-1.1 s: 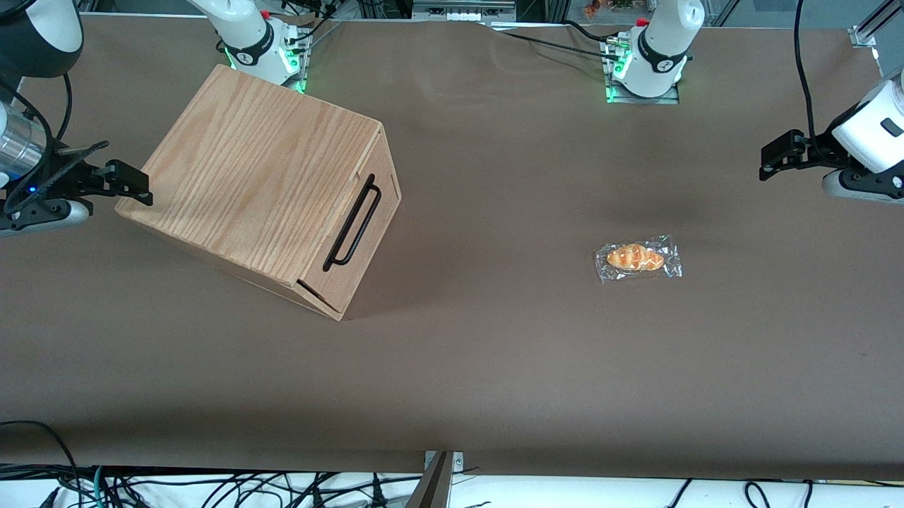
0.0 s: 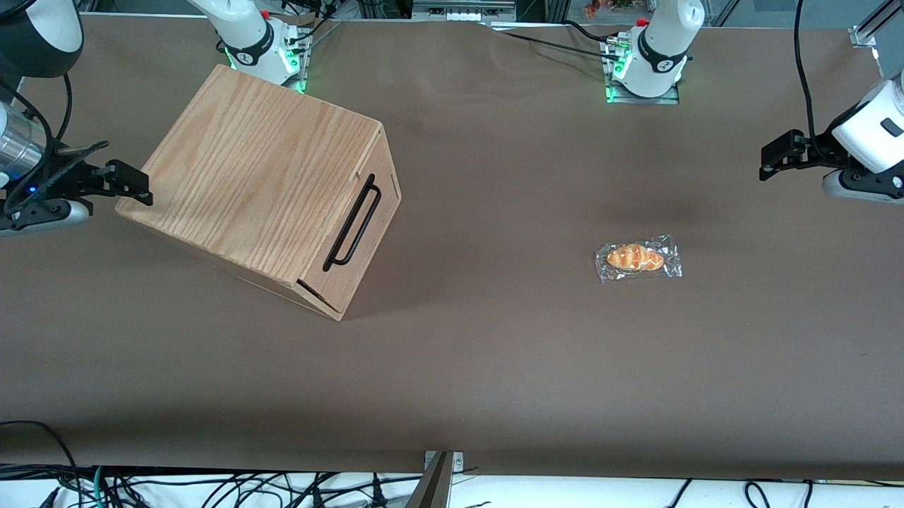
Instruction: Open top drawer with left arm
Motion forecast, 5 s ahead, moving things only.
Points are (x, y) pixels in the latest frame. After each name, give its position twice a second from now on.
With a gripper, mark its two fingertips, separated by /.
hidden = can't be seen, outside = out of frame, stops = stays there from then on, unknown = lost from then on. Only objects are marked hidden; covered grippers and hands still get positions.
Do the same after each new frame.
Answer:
gripper: (763, 174)/(823, 182) (763, 174)/(823, 182) (763, 174)/(822, 182) (751, 177)/(810, 186) (708, 174)/(764, 187) (599, 166)/(642, 179) (460, 161)/(501, 177) (383, 184)/(423, 198) (367, 200)/(407, 213) (365, 204)/(404, 216) (377, 219)/(416, 230)

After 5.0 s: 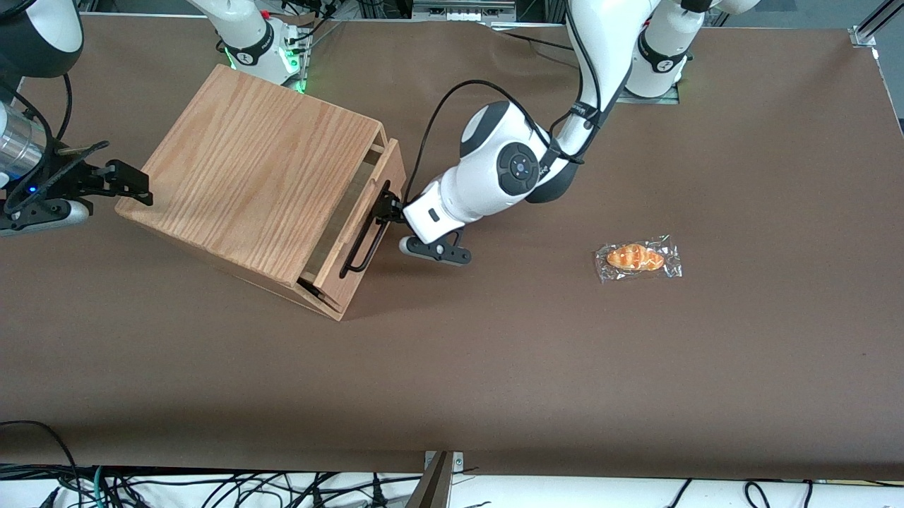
wooden drawer with black handle: (315, 210) (345, 222) (358, 227) (363, 229) (375, 234) stops
gripper: (378, 220)/(417, 231) (406, 245)/(446, 252) (415, 251)/(454, 257) (420, 256)/(460, 261) (436, 265)/(476, 270) (450, 267)/(491, 268) (575, 265)/(615, 266) (724, 259)/(764, 267) (779, 215)/(839, 228) (766, 169)/(829, 182) (764, 172)/(823, 184)

